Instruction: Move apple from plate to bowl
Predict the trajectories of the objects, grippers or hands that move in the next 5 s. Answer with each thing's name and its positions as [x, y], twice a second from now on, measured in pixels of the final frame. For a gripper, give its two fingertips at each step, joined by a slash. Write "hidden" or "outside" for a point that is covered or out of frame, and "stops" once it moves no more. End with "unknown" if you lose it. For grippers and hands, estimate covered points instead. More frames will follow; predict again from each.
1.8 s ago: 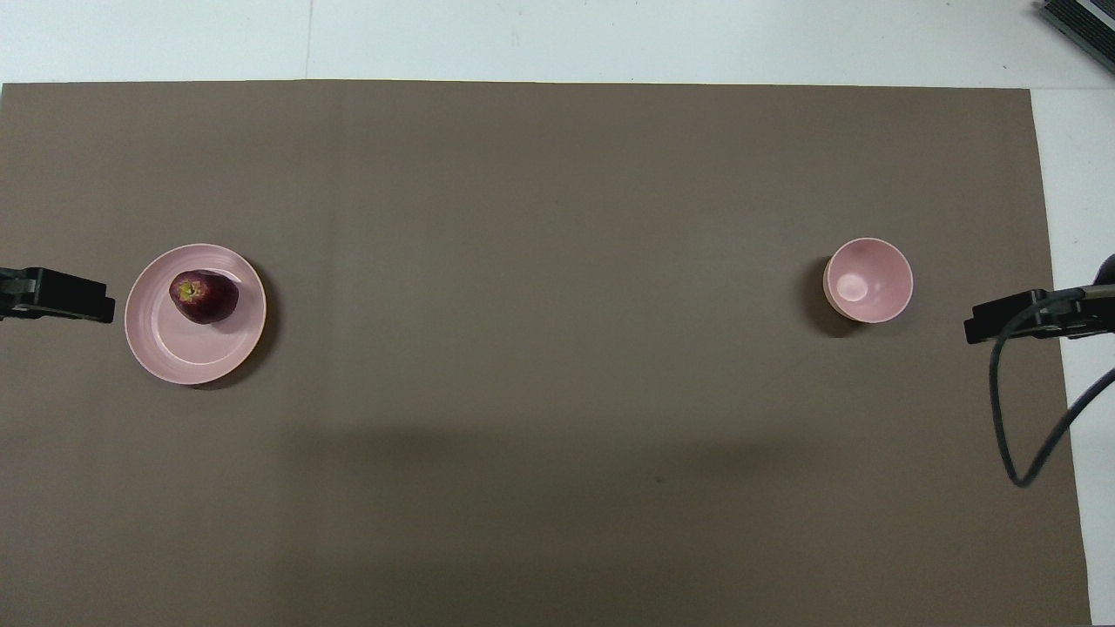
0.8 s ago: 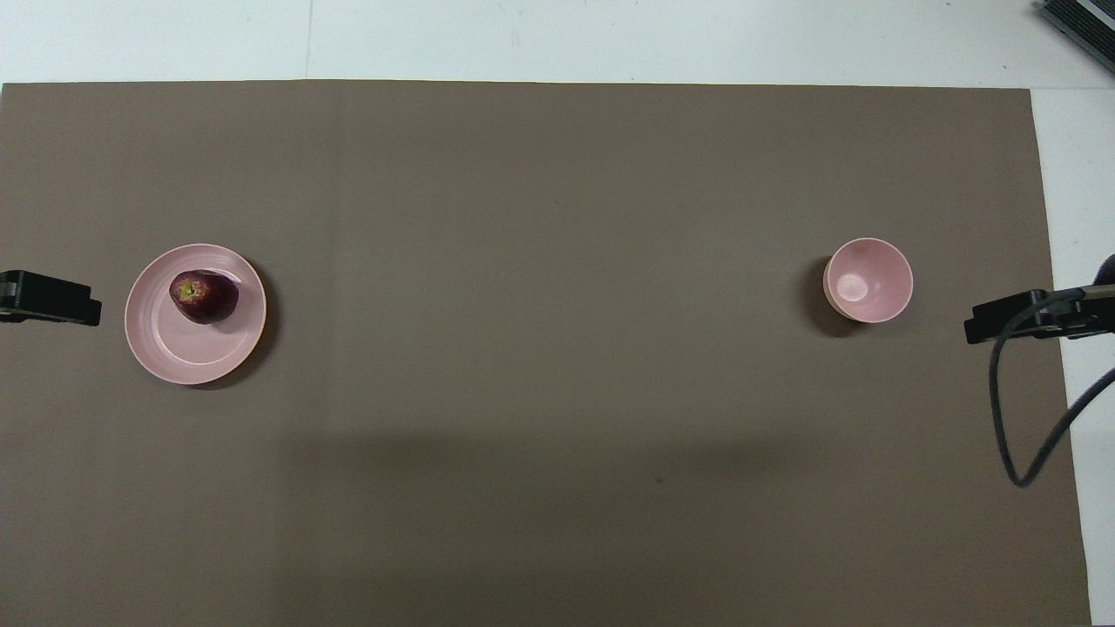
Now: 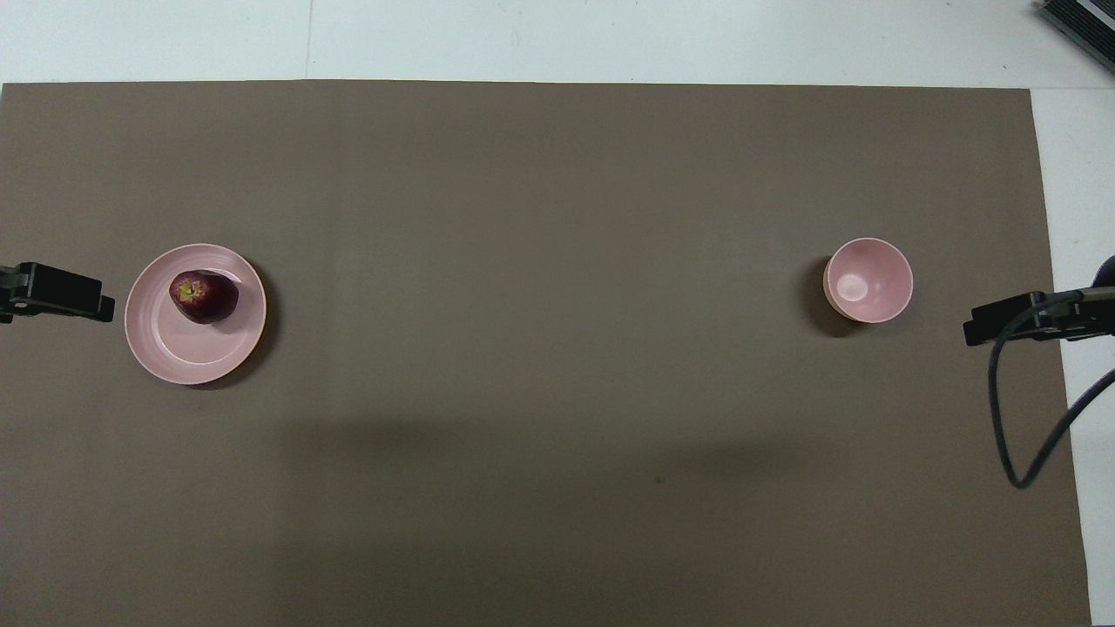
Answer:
dark red apple: [204, 296] [204, 296] [204, 296] [204, 296] [202, 295] [182, 285] [191, 274] [283, 273] [324, 304] [360, 342] [480, 371]
robot's left gripper: [102, 310]/[6, 312] [151, 282]/[67, 283] [192, 272]/[120, 265] [222, 275]/[159, 264] [233, 289]/[177, 279] [223, 285]/[176, 276] [202, 259]/[149, 258] [322, 255]/[269, 263] [367, 288]/[313, 297] [380, 325]/[329, 343] [510, 348]/[467, 388]
robot's right gripper: [1067, 330]/[973, 333] [1067, 331]/[973, 334] [1066, 332]/[973, 335] [1067, 332]/[973, 335] [1067, 332]/[973, 336] [1066, 335]/[973, 339] [1066, 332]/[972, 336] [1055, 306]/[965, 314] [948, 278]/[882, 284] [847, 268]/[804, 280] [728, 285]/[697, 295]

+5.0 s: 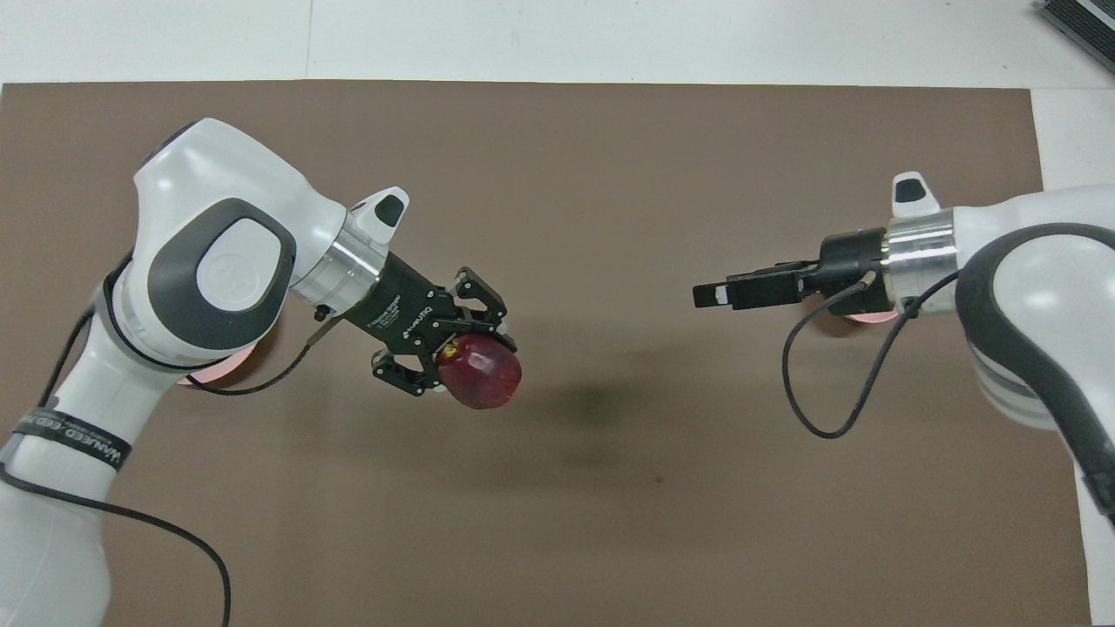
dark red apple: [479, 371] [595, 368] [642, 363] [665, 361] [675, 362] [683, 365] [767, 363] [858, 334] [887, 286] [888, 262] [878, 271]
robot's left gripper: [509, 348]/[466, 388] [624, 340]/[597, 398] [672, 330]/[657, 396] [683, 322]/[671, 390] [702, 327]/[692, 396] [703, 327]/[695, 396] [669, 307]/[655, 393] [564, 294]/[536, 366] [484, 308]/[431, 351] [416, 290]/[347, 303] [314, 250]/[238, 248]
robot's right gripper: [729, 285]/[698, 295] [647, 320]/[636, 310] [685, 335]/[692, 319] [680, 352]/[687, 338] [673, 361]/[677, 349] [674, 361]/[678, 350] [742, 365]/[735, 359] [881, 334]/[853, 334] [919, 269]/[877, 276] [904, 250]/[856, 263] [904, 261]/[857, 273]

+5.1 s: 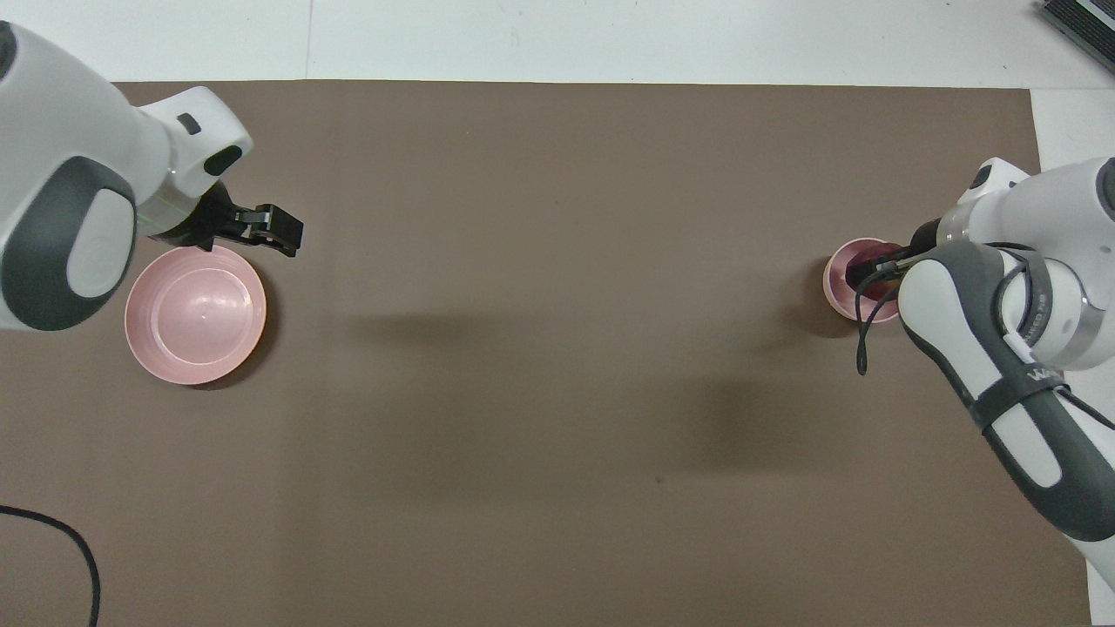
robot's left gripper: [292, 247]/[214, 243] [210, 267]/[121, 261] [174, 293]/[80, 290] [152, 292]/[58, 292] [161, 292]/[67, 292] [156, 292]/[60, 290] [129, 292]/[31, 294] stops
robot's right gripper: [902, 262]/[855, 274] [893, 268]/[849, 279] [909, 259]/[851, 273] [938, 263]/[873, 266] [1012, 276]/[935, 280] outside/[1024, 289] outside/[1035, 303] outside/[1035, 307] outside/[1030, 323] outside/[1025, 327] unknown

